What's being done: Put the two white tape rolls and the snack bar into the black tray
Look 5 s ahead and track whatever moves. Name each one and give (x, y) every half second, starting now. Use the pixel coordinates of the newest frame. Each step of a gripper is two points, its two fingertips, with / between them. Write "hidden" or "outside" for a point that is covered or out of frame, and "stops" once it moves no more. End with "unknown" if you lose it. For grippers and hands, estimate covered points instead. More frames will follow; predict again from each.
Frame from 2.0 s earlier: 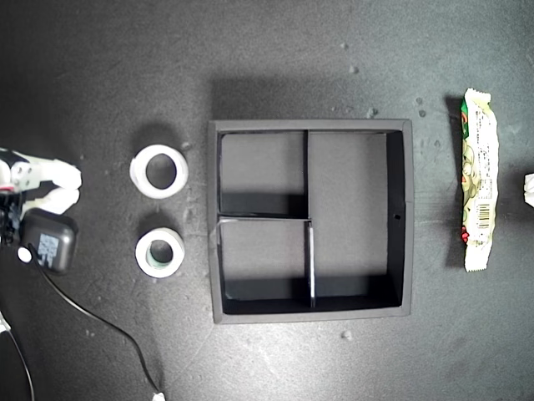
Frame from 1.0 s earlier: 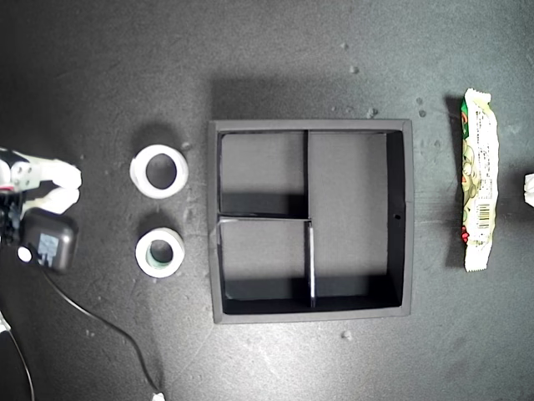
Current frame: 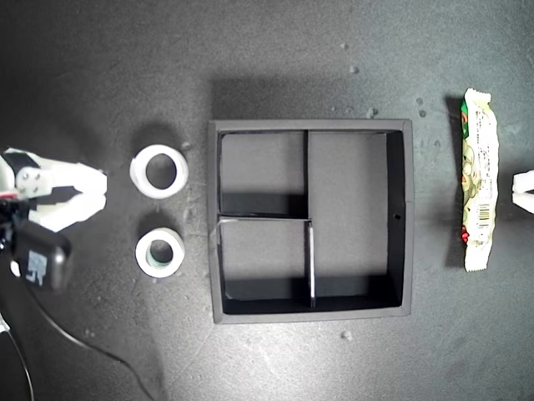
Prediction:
larger white tape roll: (159, 171) (159, 171) (159, 171) (159, 171) (155, 168) (149, 164) (156, 160) (202, 158) (247, 157) (262, 158) (263, 161)
yellow-green wrapped snack bar: (479, 180) (479, 180) (479, 180) (479, 180) (481, 180) (485, 180) (477, 190) (437, 228) (397, 267) (366, 264) (341, 232)
robot's left gripper: (104, 196)/(104, 196) (140, 207)/(141, 201) (128, 194)/(137, 174) (144, 198)/(156, 180) (141, 199)/(154, 181) (150, 179)/(151, 176) (144, 179)/(145, 177) (202, 191)/(204, 190) (239, 189)/(241, 187) (239, 181)/(245, 175) (203, 200)/(230, 176)
robot's right gripper: (515, 199)/(515, 198) (515, 160)/(515, 159) (505, 185)/(496, 168) (506, 202)/(489, 185) (509, 207)/(491, 191) (506, 195)/(483, 173) (496, 191)/(480, 176) (498, 218)/(488, 211) (421, 286)/(408, 284) (378, 273)/(342, 269) (430, 241)/(386, 230)

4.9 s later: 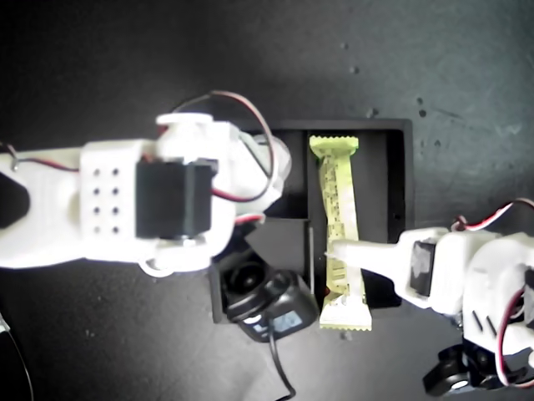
smaller white tape roll: (159, 252) (159, 252) (159, 252) (159, 252) (171, 254) (200, 259) (229, 263) (249, 263) (255, 257) (262, 251) (266, 247)
robot's left gripper: (230, 194)/(256, 173) (109, 288)/(126, 269) (133, 296)/(148, 279) (138, 289)/(152, 273) (142, 280)/(156, 263) (140, 267)/(145, 259) (143, 267)/(145, 264) (246, 282)/(248, 280) (243, 268)/(244, 267) (241, 270)/(251, 260) (251, 315)/(275, 297)
robot's right gripper: (404, 254)/(352, 245) (521, 227)/(520, 225) (513, 237)/(513, 237) (516, 236)/(516, 236) (514, 238)/(514, 237) (511, 239)/(511, 239) (490, 216)/(490, 215) (513, 184)/(513, 183) (529, 180)/(530, 176) outside (532, 193)/outside

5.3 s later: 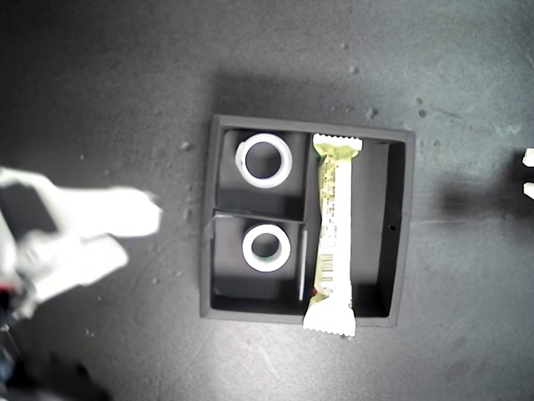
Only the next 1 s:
robot's left gripper: (119, 237)/(129, 219) (79, 187)/(79, 187) (71, 193)/(71, 193)

